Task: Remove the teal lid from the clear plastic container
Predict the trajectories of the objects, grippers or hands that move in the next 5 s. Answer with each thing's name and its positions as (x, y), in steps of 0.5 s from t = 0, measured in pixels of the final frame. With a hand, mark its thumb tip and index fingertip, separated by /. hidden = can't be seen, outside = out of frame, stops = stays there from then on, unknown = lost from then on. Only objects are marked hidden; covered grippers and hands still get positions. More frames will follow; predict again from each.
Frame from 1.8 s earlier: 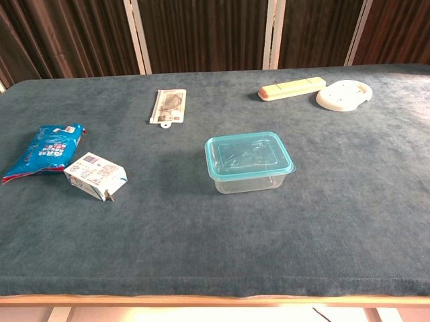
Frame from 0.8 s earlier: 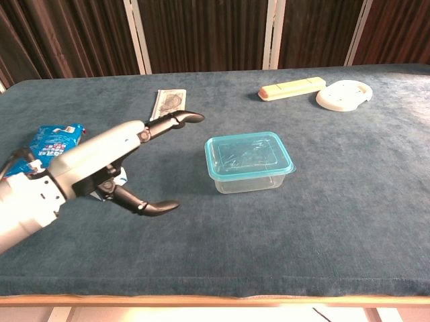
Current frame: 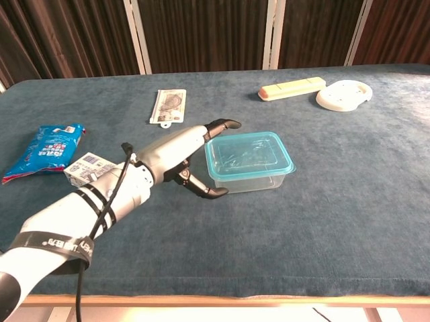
teal plastic lid: (249, 156) (249, 156) (252, 157) (252, 163) (242, 172) (233, 182) (239, 194) (243, 193) stops
clear plastic container: (248, 164) (248, 164) (252, 166) (252, 171) (241, 179) (233, 189) (238, 202) (242, 200) stops
left robot hand: (227, 191)/(240, 125) (238, 187)/(248, 124) (242, 189)/(250, 129) (240, 197)/(251, 138) (226, 210)/(243, 151) (217, 220)/(236, 161) (223, 233)/(242, 175) (227, 230)/(245, 173) (227, 231)/(244, 170) stops
right robot hand: outside outside outside outside outside (373, 208)/(308, 118) (322, 217)/(261, 144) (298, 216)/(259, 187) (296, 221)/(258, 195) (292, 222)/(257, 197) (288, 221)/(255, 196)

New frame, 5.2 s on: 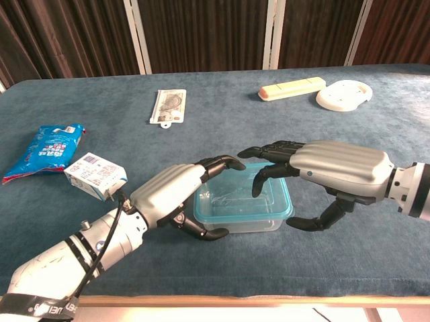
teal plastic lid: (243, 192) (242, 192) (242, 191) (243, 191) (243, 188) (243, 185) (242, 182) (242, 173) (243, 164) (238, 160) (261, 123)
clear plastic container: (242, 200) (241, 199) (241, 199) (242, 199) (242, 201) (243, 202) (244, 203) (246, 197) (252, 195) (265, 210) (272, 231)
left robot hand: (228, 231)/(245, 168) (228, 232)/(245, 168) (227, 232)/(244, 169) (228, 232)/(244, 169) (228, 234)/(246, 170) (229, 235)/(247, 169) (227, 238)/(248, 167) (226, 231)/(252, 162) (230, 223)/(257, 152) (227, 208)/(259, 127) (185, 176)/(217, 85)
right robot hand: (287, 221)/(255, 196) (285, 219)/(253, 193) (283, 216)/(251, 189) (282, 210)/(251, 183) (282, 200)/(254, 179) (276, 188)/(261, 177) (271, 180)/(264, 173) (268, 173)/(262, 167) (263, 164)/(259, 158) (259, 147)/(255, 137) (278, 108)/(275, 102)

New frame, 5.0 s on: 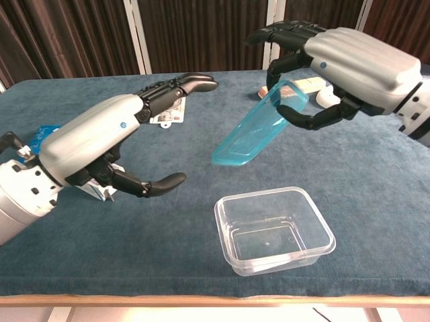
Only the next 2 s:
teal plastic lid: (261, 123) (330, 95) (327, 119) (355, 172) (357, 203)
left robot hand: (185, 176)/(217, 85) (115, 175)/(142, 92) (72, 182)/(91, 111) (58, 188)/(77, 113) (20, 194)/(43, 117)
right robot hand: (278, 108)/(275, 102) (347, 83)/(344, 76) (340, 106)/(338, 101) (378, 163)/(331, 121) (429, 184)/(381, 138)

